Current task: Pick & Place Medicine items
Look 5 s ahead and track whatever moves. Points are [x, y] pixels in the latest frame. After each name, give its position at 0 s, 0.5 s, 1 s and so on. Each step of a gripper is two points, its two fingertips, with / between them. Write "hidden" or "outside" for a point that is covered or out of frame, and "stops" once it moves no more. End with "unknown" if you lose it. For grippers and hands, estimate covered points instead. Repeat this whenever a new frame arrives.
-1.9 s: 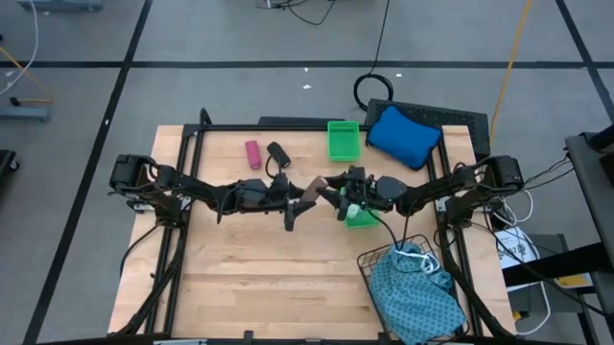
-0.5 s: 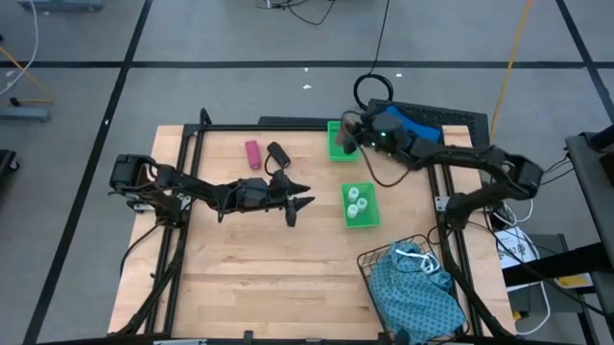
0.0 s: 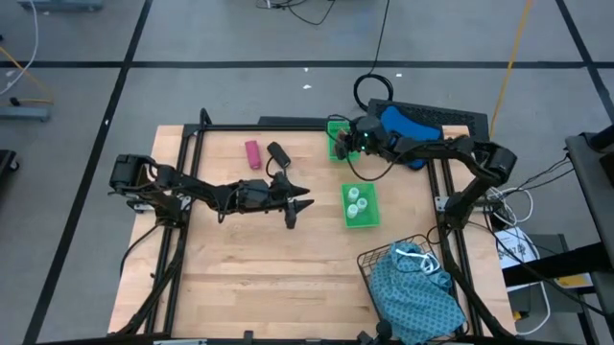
pink bandage roll: [252, 154] [252, 154] [252, 154] [252, 154] [252, 154] [252, 154] [252, 154] [253, 155] [263, 160] [287, 169] [296, 176]
black bandage roll: [278, 154] [278, 154] [278, 154] [278, 154] [278, 154] [278, 154] [278, 154] [279, 154] [284, 157] [298, 166] [297, 166]
robot's left gripper: [311, 191]/[314, 201] [311, 191]/[314, 201] [311, 191]/[314, 201] [311, 191]/[314, 201] [283, 176]/[289, 185] [251, 157]/[267, 162] [246, 160]/[262, 165] [250, 161]/[262, 165] [257, 169]/[262, 173] [282, 177]/[286, 183] [298, 187]/[300, 194]
robot's right gripper: [341, 135]/[343, 134] [337, 135]/[343, 131] [333, 136]/[342, 129] [330, 139]/[337, 130] [334, 165]/[338, 154] [338, 172]/[342, 162] [339, 173]/[343, 164] [339, 173]/[342, 164] [339, 174]/[343, 165] [339, 173]/[342, 165] [330, 175]/[333, 167]

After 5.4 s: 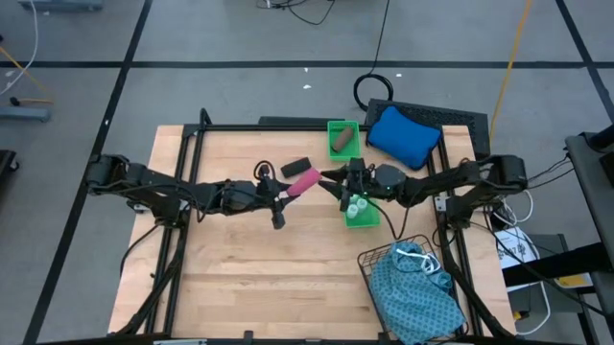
pink bandage roll: [303, 182] [304, 178] [304, 174] [304, 174] [305, 174] [309, 171] [327, 151] [342, 136] [345, 140] stops
robot's left gripper: [298, 187]/[300, 195] [299, 186]/[301, 193] [299, 180]/[302, 187] [300, 179]/[303, 187] [300, 180]/[303, 188] [300, 180]/[303, 187] [295, 173]/[302, 188] stops
robot's right gripper: [318, 180]/[321, 173] [317, 183]/[318, 175] [314, 177]/[317, 165] [312, 173]/[315, 161] [310, 169]/[314, 160] [311, 167]/[312, 164] [316, 158]/[318, 155] [349, 127]/[351, 125] [351, 133]/[354, 131] [347, 137]/[353, 134] [344, 140]/[352, 134]

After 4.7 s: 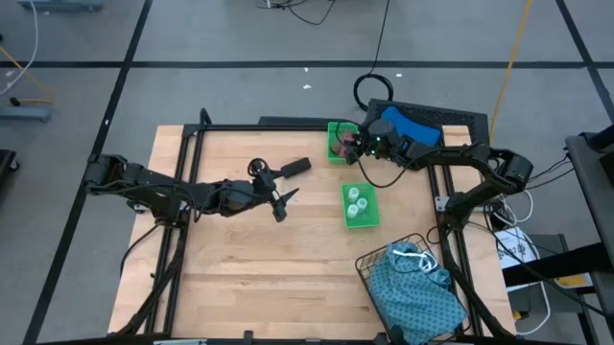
robot's left gripper: [291, 172]/[299, 188] [291, 172]/[299, 188] [291, 172]/[299, 188] [291, 172]/[299, 188] [290, 173]/[299, 188] [280, 170]/[290, 183] [284, 166]/[295, 179] [283, 168]/[293, 180] [287, 173]/[290, 177] [290, 163]/[298, 171] [302, 166]/[313, 176]
robot's right gripper: [345, 139]/[352, 135] [344, 139]/[352, 133] [346, 137]/[353, 131] [349, 141]/[353, 138] [350, 142]/[353, 139] [337, 138]/[340, 132] [319, 163]/[323, 147] [317, 169]/[321, 154] stops

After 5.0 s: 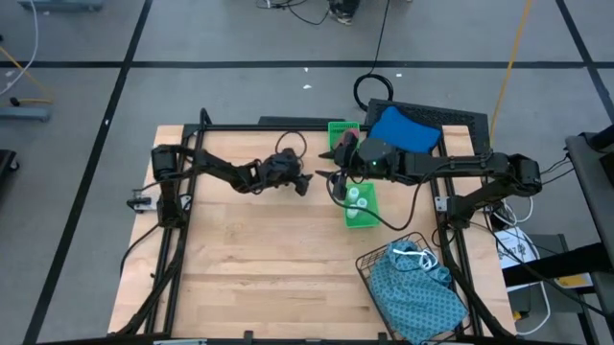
black bandage roll: [288, 163] [282, 166] [279, 168] [280, 168] [285, 171] [298, 178] [309, 191] [305, 187] stops
robot's left gripper: [301, 166]/[312, 176] [272, 170]/[284, 181] [267, 157]/[279, 171] [266, 168]/[276, 181] [272, 175]/[277, 182] [291, 176]/[294, 183] [308, 192]/[307, 201] [301, 188]/[302, 196] [292, 182]/[294, 191] [294, 188]/[295, 197] [294, 187]/[295, 196]
robot's right gripper: [316, 169]/[320, 156] [316, 169]/[320, 156] [316, 169]/[320, 156] [317, 170]/[320, 157] [317, 171]/[321, 158] [321, 175]/[325, 162] [322, 180]/[326, 169] [319, 193]/[320, 179] [313, 191]/[315, 171] [307, 194]/[309, 175] [304, 192]/[307, 174]

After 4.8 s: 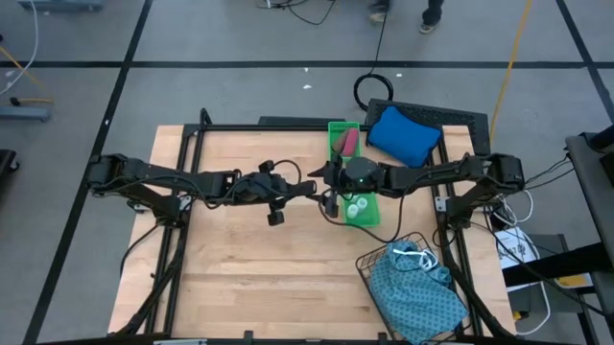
black bandage roll: [301, 189] [300, 190] [300, 192] [299, 193] [298, 194] [298, 195] [300, 188] [316, 178] [333, 149] [343, 136] [344, 135]
robot's left gripper: [294, 187]/[295, 196] [289, 190]/[290, 199] [289, 187]/[291, 196] [289, 196]/[292, 203] [287, 197]/[290, 203] [289, 199]/[292, 206] [288, 186]/[291, 194] [286, 175]/[288, 183] stops
robot's right gripper: [305, 193]/[309, 174] [305, 197]/[307, 179] [297, 201]/[296, 182] [298, 201]/[297, 184] [296, 202]/[294, 187] [298, 200]/[297, 191] [305, 195]/[304, 192] [320, 183]/[321, 179] [336, 150]/[339, 147] [341, 134]/[344, 133] [345, 136]/[349, 135]

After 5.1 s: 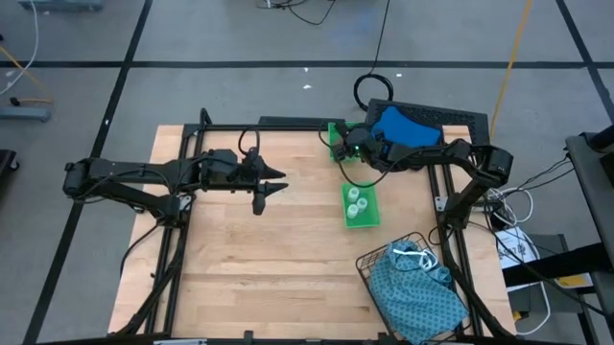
robot's left gripper: [286, 175]/[288, 184] [286, 175]/[288, 184] [286, 176]/[288, 184] [285, 178]/[286, 186] [286, 176]/[287, 185] [286, 177]/[287, 185] [286, 177]/[287, 185] [271, 175]/[272, 184] [233, 168]/[234, 178] [229, 170]/[231, 179] [232, 177]/[234, 185]
robot's right gripper: [345, 136]/[349, 135] [342, 137]/[351, 133] [334, 145]/[343, 140] [343, 154]/[350, 150] [350, 159]/[353, 157] [344, 146]/[344, 146] [340, 145]/[341, 145] [351, 161]/[351, 160] [390, 162]/[390, 162] [396, 177]/[396, 176] [393, 192]/[393, 191]

